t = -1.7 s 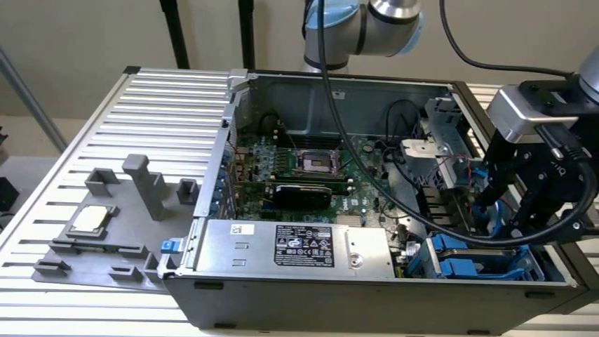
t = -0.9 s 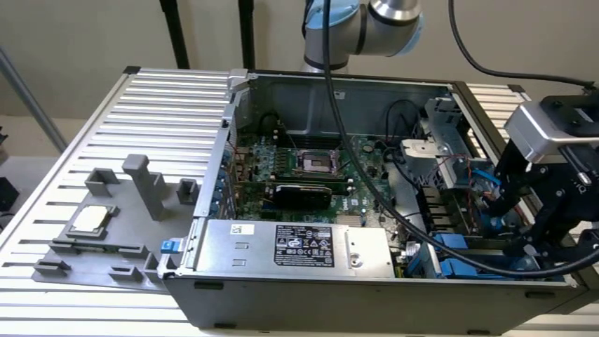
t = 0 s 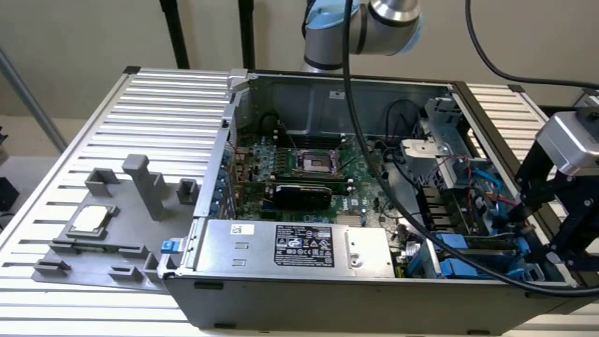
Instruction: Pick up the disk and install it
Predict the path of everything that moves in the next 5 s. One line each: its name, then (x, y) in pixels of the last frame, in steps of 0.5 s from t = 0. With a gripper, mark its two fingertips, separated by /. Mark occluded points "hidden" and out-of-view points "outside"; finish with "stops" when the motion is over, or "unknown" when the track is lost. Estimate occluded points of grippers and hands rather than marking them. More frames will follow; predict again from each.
gripper: (512, 221)/(532, 258) (511, 221)/(530, 257) (509, 221)/(527, 256) (509, 225)/(525, 253) (510, 226)/(526, 253) (511, 228)/(525, 249) (510, 227)/(523, 246) (512, 230)/(521, 243) (512, 229)/(521, 242) (513, 230)/(520, 241) (511, 230)/(515, 236)

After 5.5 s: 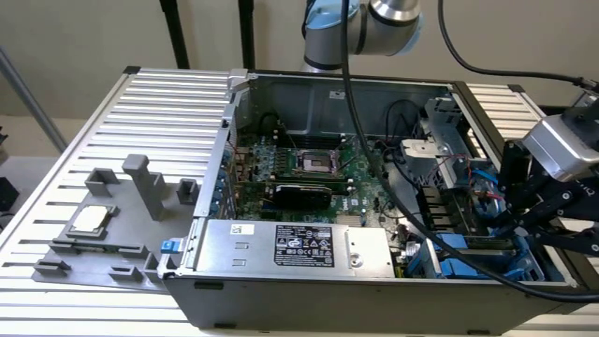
gripper: (497, 227)/(501, 233) (491, 229)/(495, 234) (491, 231)/(494, 237) (491, 233)/(494, 238) stops

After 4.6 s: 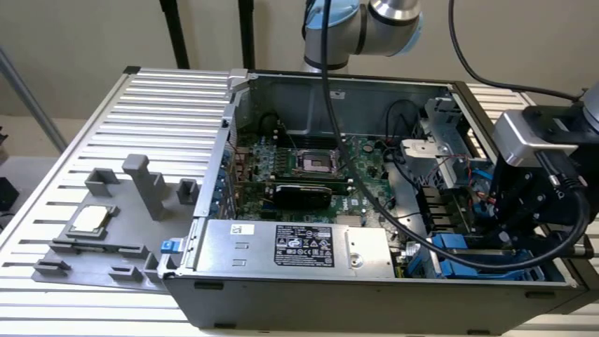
gripper: (487, 235)/(489, 240) (487, 235)/(489, 240) (486, 235)/(488, 240) (486, 235)/(488, 240) (486, 235)/(488, 241) (488, 229)/(492, 240) (483, 225)/(487, 236) (472, 224)/(476, 236) stops

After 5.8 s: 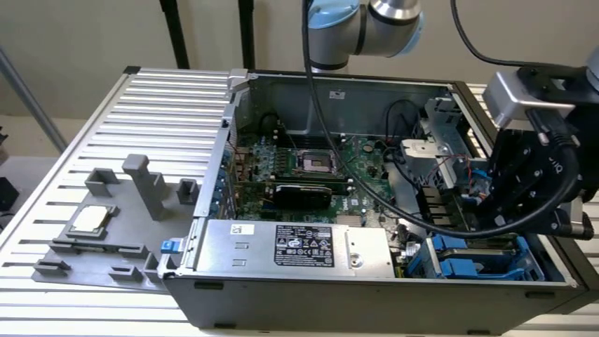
gripper: (482, 215)/(486, 227) (493, 205)/(497, 217) (493, 200)/(498, 212) (490, 202)/(494, 213) (488, 206)/(492, 218) (489, 210)/(494, 221) (489, 212)/(492, 221) (482, 214)/(484, 219) (475, 216)/(477, 221) (475, 219)/(477, 224) (474, 223)/(476, 228)

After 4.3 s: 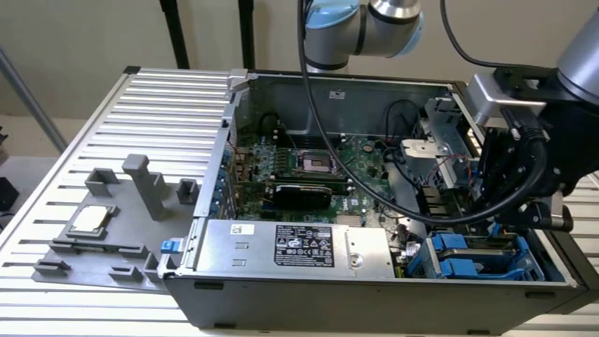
gripper: (475, 218)/(477, 223) (475, 221)/(476, 226) (474, 225)/(475, 230) (475, 227)/(477, 232) stops

